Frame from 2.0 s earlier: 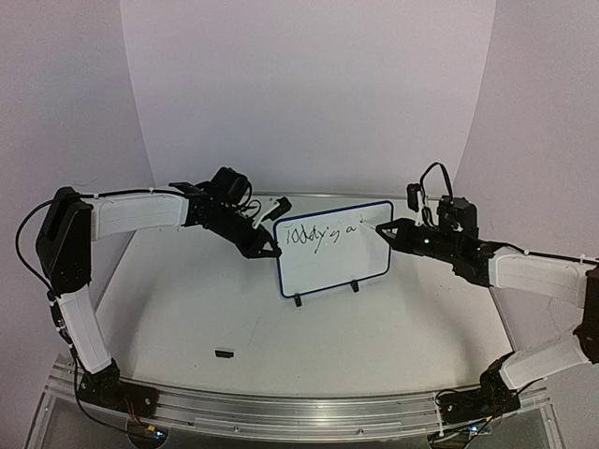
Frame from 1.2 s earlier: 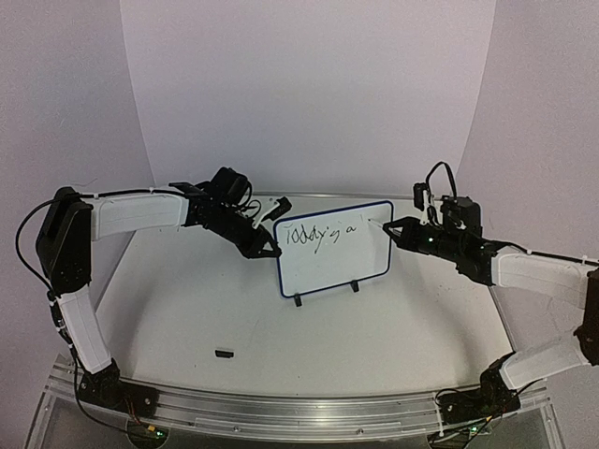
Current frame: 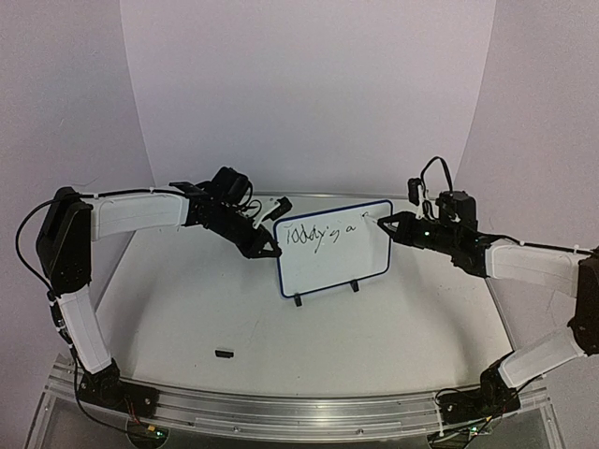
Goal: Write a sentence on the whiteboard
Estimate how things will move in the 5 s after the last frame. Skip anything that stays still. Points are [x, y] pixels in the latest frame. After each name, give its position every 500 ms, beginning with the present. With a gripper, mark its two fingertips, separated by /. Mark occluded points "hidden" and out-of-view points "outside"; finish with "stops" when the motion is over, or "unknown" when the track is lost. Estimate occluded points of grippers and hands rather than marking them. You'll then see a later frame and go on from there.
white marker pen: [377, 222] [378, 239] [376, 243] [377, 239] [377, 231] stops
right gripper: [377, 224]/[378, 220] [378, 240]/[380, 236] [375, 245]/[377, 240] [376, 240]/[378, 236] [377, 233]/[379, 228] [376, 231]/[378, 227] [378, 230]/[380, 225] [379, 232]/[381, 227] stops

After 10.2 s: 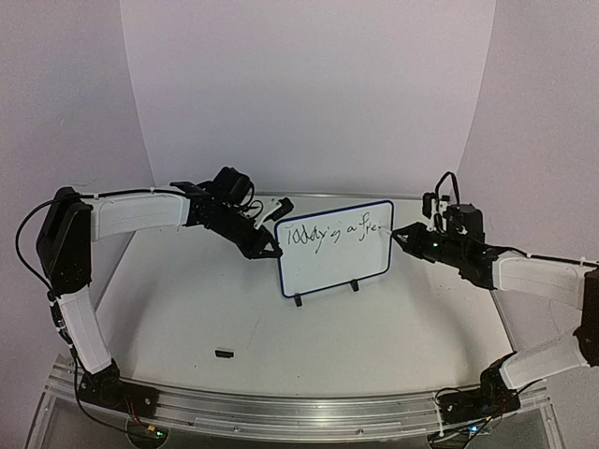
white marker pen: [392, 234] [400, 228] [395, 234] [393, 229] [392, 228] [392, 229] [392, 231] [392, 233] [395, 229] [398, 223] [401, 218]
right gripper: [392, 236]/[393, 231] [400, 230]/[402, 226] [394, 236]/[396, 232] [393, 231]/[394, 228] [391, 230]/[393, 226] [391, 231]/[392, 226] [391, 233]/[393, 229] [392, 234]/[393, 231] [394, 230]/[396, 227] [398, 225]/[400, 220] [401, 220]/[403, 215]

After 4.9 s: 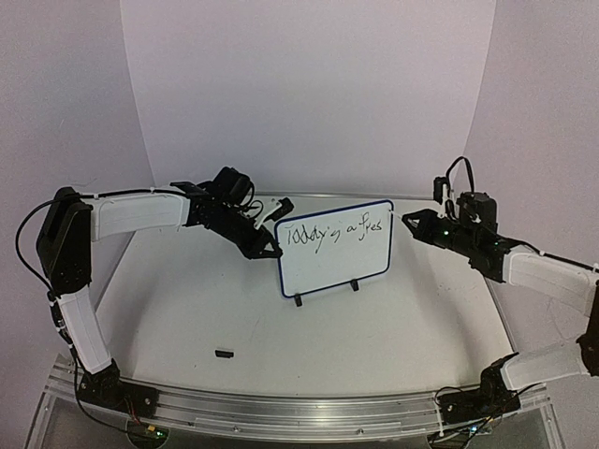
white marker pen: [402, 218] [398, 219] [396, 226] [396, 233] [397, 228] [398, 226] [399, 227] [399, 235] [403, 233] [403, 231] [365, 255]
right gripper: [402, 220]/[403, 215] [398, 221]/[400, 216] [396, 228]/[398, 224] [395, 235]/[397, 230] [396, 230]/[398, 226] [398, 228]/[399, 224] [398, 229]/[400, 225] [399, 237]/[400, 232] [402, 234]/[404, 230] [401, 233]/[403, 229] [364, 256]/[365, 252]

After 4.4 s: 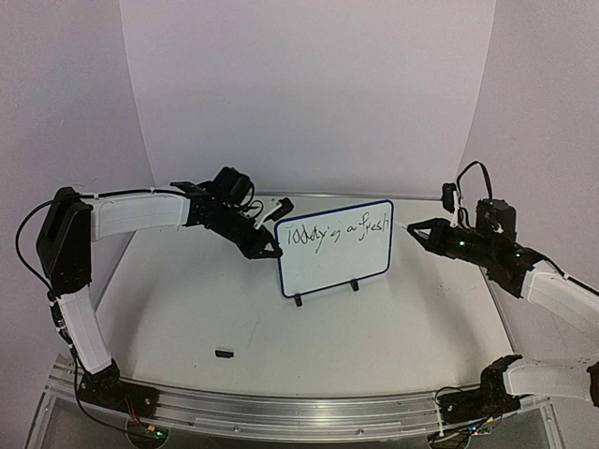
white marker pen: [408, 228] [370, 251] [332, 275] [313, 271] [304, 268] [303, 271] [307, 273] [306, 274] [305, 271] [307, 270] [311, 269]
right gripper: [406, 230]/[408, 225] [369, 253]/[370, 249] [332, 277]/[333, 272] [313, 273]/[314, 269] [304, 271]/[305, 266] [303, 273]/[304, 268] [306, 275]/[308, 271] [306, 276]/[307, 271] [304, 274]/[306, 268] [306, 272]/[308, 267] [310, 271]/[312, 266]

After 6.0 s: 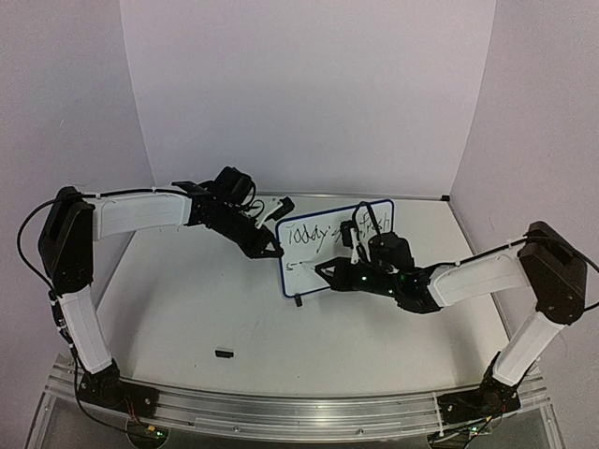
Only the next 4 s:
white marker pen: [315, 268] [312, 267] [309, 265] [310, 270] [314, 270] [317, 260] [316, 256] [316, 264] [317, 272]
right gripper: [314, 271]/[315, 266] [311, 269]/[313, 264] [308, 267]/[310, 263] [309, 272]/[310, 267] [313, 272]/[314, 268] [316, 263]/[317, 258] [315, 259]/[317, 254] [315, 267]/[316, 262] [316, 274]/[317, 269]

